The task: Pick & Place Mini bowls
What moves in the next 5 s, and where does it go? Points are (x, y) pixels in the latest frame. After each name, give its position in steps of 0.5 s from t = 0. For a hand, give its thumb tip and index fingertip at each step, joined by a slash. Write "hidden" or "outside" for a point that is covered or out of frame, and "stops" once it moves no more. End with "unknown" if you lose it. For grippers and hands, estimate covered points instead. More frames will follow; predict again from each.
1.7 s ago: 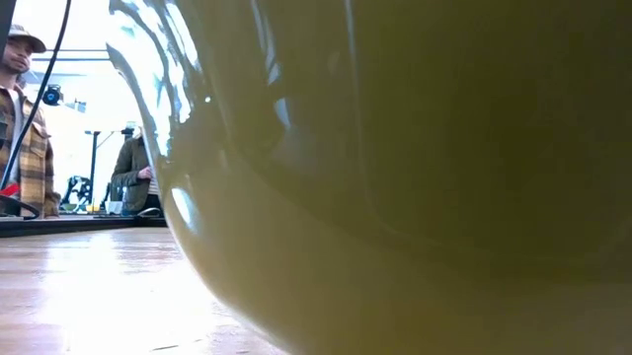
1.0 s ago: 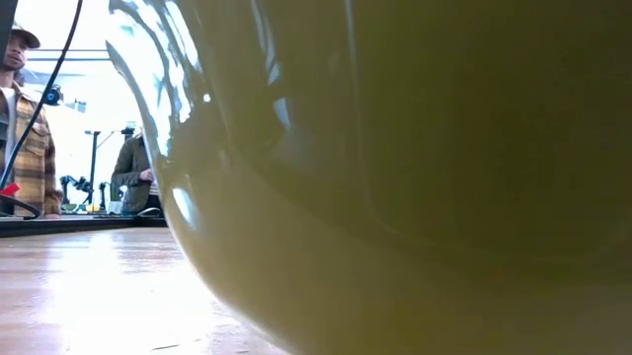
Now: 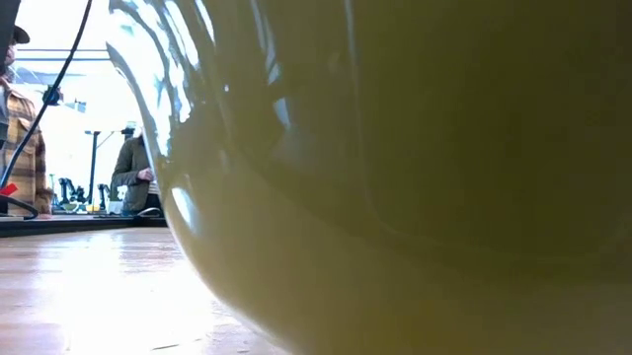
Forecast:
hand on the left: (39, 217)/(49, 218) (41, 217)/(52, 218) (41, 216)/(50, 218) outside (32, 215)/(43, 216) (41, 212)/(51, 213) (28, 216)/(36, 218) (28, 216)/(38, 218) (35, 216)/(46, 218) stops

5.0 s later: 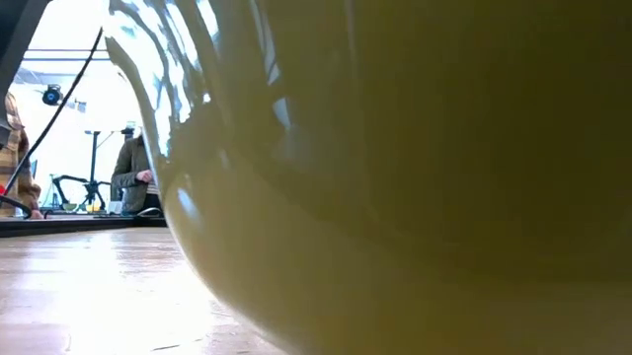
hand on the left: (33, 216)/(42, 218) (47, 215)/(59, 217) (47, 215)/(57, 217) (42, 215)/(52, 217) (49, 213)/(58, 215) (62, 201)/(71, 208) (78, 151)/(87, 175) (76, 116)/(82, 131) (83, 129)/(93, 142) (85, 132)/(98, 145) (82, 125)/(94, 138)

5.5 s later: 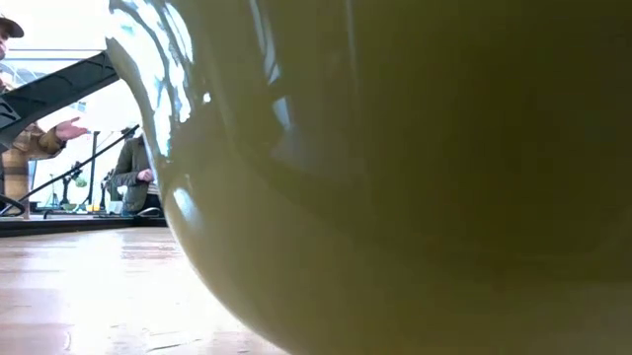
hand on the left: (79, 118)/(90, 131) (83, 123)/(95, 139) (87, 124)/(101, 141) (89, 106)/(104, 119) (90, 94)/(107, 103) (89, 101)/(105, 115) (75, 112)/(88, 117) (73, 110)/(87, 118) (72, 110)/(86, 119) (75, 117)/(87, 125) (86, 109)/(96, 121)

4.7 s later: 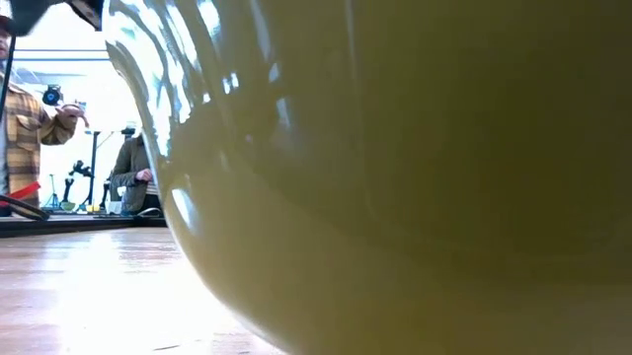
hand on the left: (76, 119)/(88, 127) (93, 102)/(102, 116) (56, 104)/(61, 100) (57, 85)/(66, 82) (60, 98)/(73, 100) (64, 117)/(81, 126) (61, 154)/(76, 163) (53, 203)/(64, 207) outside outside outside

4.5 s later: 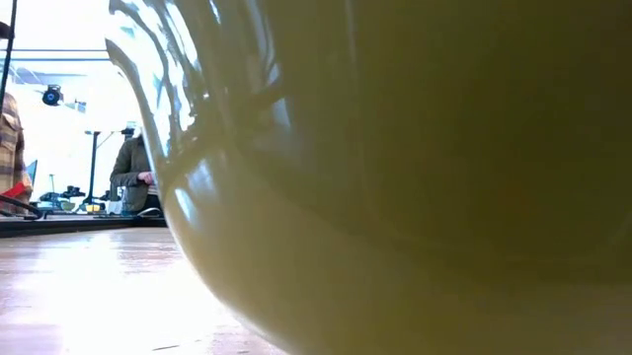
hand on the right: (150, 174)/(154, 178) outside outside outside outside (123, 181)/(121, 185) outside outside outside outside outside

